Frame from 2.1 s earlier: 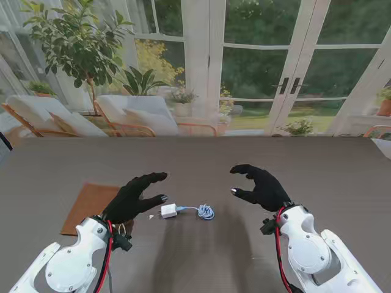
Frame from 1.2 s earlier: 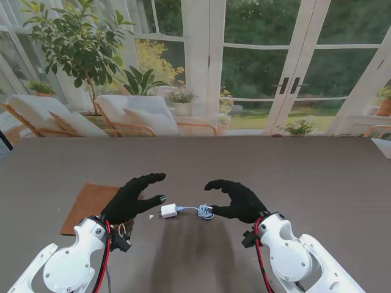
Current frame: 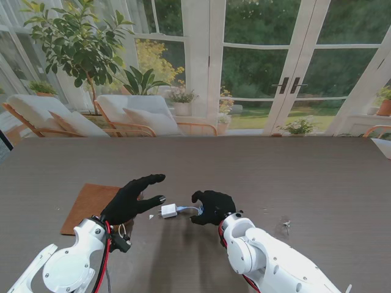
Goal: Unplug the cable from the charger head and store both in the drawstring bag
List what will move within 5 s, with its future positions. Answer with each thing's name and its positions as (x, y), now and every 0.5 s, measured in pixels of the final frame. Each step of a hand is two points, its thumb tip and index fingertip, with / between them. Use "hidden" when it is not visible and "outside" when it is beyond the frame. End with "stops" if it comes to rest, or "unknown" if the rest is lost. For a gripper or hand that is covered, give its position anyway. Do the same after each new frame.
white charger head: (169, 211) (169, 211) (170, 211) (176, 207) (182, 202) (183, 201) (184, 198) (185, 181) (182, 176) (181, 173) (180, 172)
coiled light blue cable: (201, 211) (201, 211) (201, 213) (204, 215) (206, 215) (204, 212) (203, 206) (206, 191) (206, 185) stops
left hand: (165, 199)/(165, 176) (166, 198)/(167, 176) (167, 198)/(168, 177) (168, 197)/(169, 177) (169, 197)/(170, 178) (169, 198)/(169, 178) (169, 197)/(169, 178) (170, 194)/(170, 175) (177, 186)/(177, 158) (183, 182)/(186, 156) (187, 178)/(186, 163)
right hand: (191, 219)/(193, 201) (192, 217)/(195, 203) (195, 213)/(195, 204) (198, 211)/(197, 203) (201, 209)/(201, 200) (199, 204)/(198, 195) (197, 197)/(196, 189) (197, 180)/(194, 172) (195, 173)/(191, 164) (193, 170)/(190, 161) (192, 170)/(188, 161)

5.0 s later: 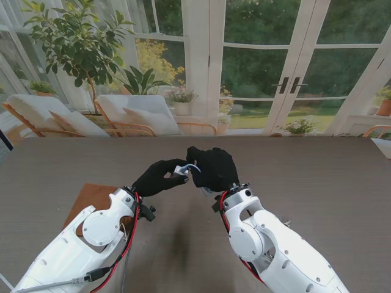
white charger head: (180, 172) (180, 174) (176, 177) (176, 179) (176, 181) (174, 183) (173, 185) (173, 187) (173, 190) (173, 193) (175, 197)
coiled light blue cable: (204, 183) (204, 181) (207, 179) (209, 178) (210, 176) (210, 175) (210, 173) (210, 171) (211, 168) (213, 165) (213, 165)
left hand: (187, 178)/(186, 163) (191, 179)/(185, 165) (194, 180)/(185, 168) (194, 181)/(185, 171) (193, 184)/(185, 173) (193, 186)/(184, 175) (192, 187)/(183, 177) (191, 189)/(182, 180) (191, 192)/(182, 184) (191, 196)/(182, 188) (191, 201)/(182, 192)
right hand: (192, 170)/(188, 161) (193, 169)/(189, 160) (196, 168)/(193, 159) (199, 169)/(195, 159) (200, 167)/(198, 157) (202, 166)/(200, 156) (203, 165)/(202, 156) (205, 163)/(204, 154) (207, 160)/(206, 151) (209, 157)/(209, 148) (209, 156)/(209, 148)

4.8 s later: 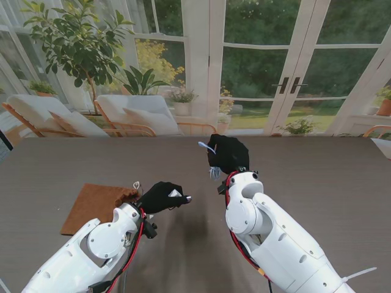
white charger head: (174, 195) (176, 199) (178, 204) (179, 206) (178, 207) (180, 207) stops
coiled light blue cable: (213, 164) (212, 167) (211, 169) (211, 170) stops
left hand: (191, 198)/(181, 190) (191, 205)/(184, 196) (190, 211)/(185, 200) (189, 215)/(186, 202) (187, 216)/(186, 202) (189, 216)/(188, 202) (190, 216)/(191, 201) (191, 217)/(194, 200) (185, 209)/(188, 188) (160, 199)/(158, 181) (131, 197)/(118, 185)
right hand: (210, 156)/(209, 147) (209, 158)/(208, 149) (208, 160)/(207, 152) (207, 161)/(207, 152) stops

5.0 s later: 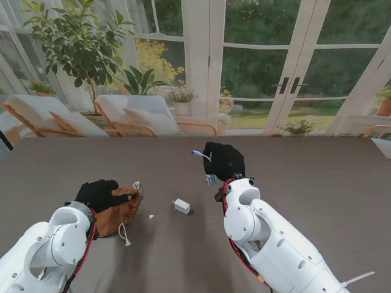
coiled light blue cable: (210, 172) (210, 172) (210, 172) (211, 172) (211, 173) (211, 173) (209, 172) (208, 170) (207, 165) (204, 157) (200, 154)
brown drawstring bag: (101, 210) (101, 210) (101, 210) (102, 210) (102, 210) (103, 210) (108, 207) (119, 204) (146, 193) (161, 183) (177, 179)
left hand: (131, 197)/(117, 185) (127, 200)/(110, 192) (128, 202)/(111, 197) (128, 202)/(117, 197) (128, 201)/(121, 197) (127, 200)/(121, 195) (125, 193)/(120, 188) (132, 184)/(126, 180) (149, 168)/(142, 164) (165, 159)/(159, 155) (182, 156)/(175, 151)
right hand: (205, 163)/(205, 154) (205, 163)/(204, 154) (206, 164)/(205, 155) (206, 164)/(205, 155) (206, 164)/(205, 156) (206, 164)/(205, 156) (205, 163)/(204, 155) (204, 161)/(203, 153) (203, 155)/(202, 146) (199, 147)/(198, 139) (195, 144)/(194, 136)

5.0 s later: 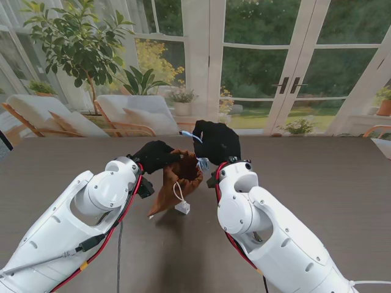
coiled light blue cable: (200, 154) (197, 154) (198, 156) (198, 157) (198, 159) (199, 161) (198, 162) (197, 163) (196, 164) (197, 166) (196, 169)
brown drawstring bag: (177, 179) (186, 178) (186, 178) (186, 178) (185, 178) (185, 178) (183, 179) (182, 181) (182, 183) (181, 186) (180, 187)
left hand: (182, 156)/(175, 151) (192, 153)/(185, 149) (192, 153)/(185, 149) (190, 152)/(183, 148) (188, 151)/(181, 148) (186, 150)/(180, 147) (185, 152)/(178, 149) (184, 155)/(177, 151) (184, 158)/(176, 153) (182, 160)/(174, 155) (181, 161)/(173, 156)
right hand: (195, 144)/(194, 136) (192, 142)/(191, 134) (193, 143)/(192, 135) (195, 147)/(193, 138) (196, 150)/(195, 141) (197, 153)/(196, 144) (197, 153)/(196, 145) (194, 154)/(193, 146) (193, 154)/(192, 147) (193, 156)/(192, 149) (193, 159)/(191, 153)

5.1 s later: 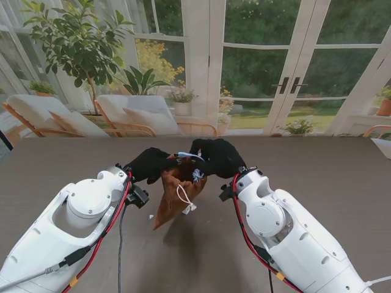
brown drawstring bag: (180, 187) (180, 188) (179, 187) (176, 188) (175, 187) (166, 189) (156, 191) (148, 193) (143, 194) stops
left hand: (180, 161)/(173, 156) (181, 161)/(174, 156) (182, 159)/(175, 155) (183, 160)/(175, 155) (181, 157)/(173, 153) (170, 159)/(162, 154) (159, 160)/(151, 156) (150, 163)/(142, 159) (144, 163)/(136, 159) stops
right hand: (192, 160)/(191, 153) (191, 162)/(189, 154) (191, 164)/(188, 155) (191, 162)/(192, 155) (194, 157)/(197, 152) (192, 163)/(194, 153) (190, 169)/(192, 155) (186, 181)/(186, 164) (184, 197)/(179, 179) (184, 204)/(179, 187) (182, 210)/(178, 193)

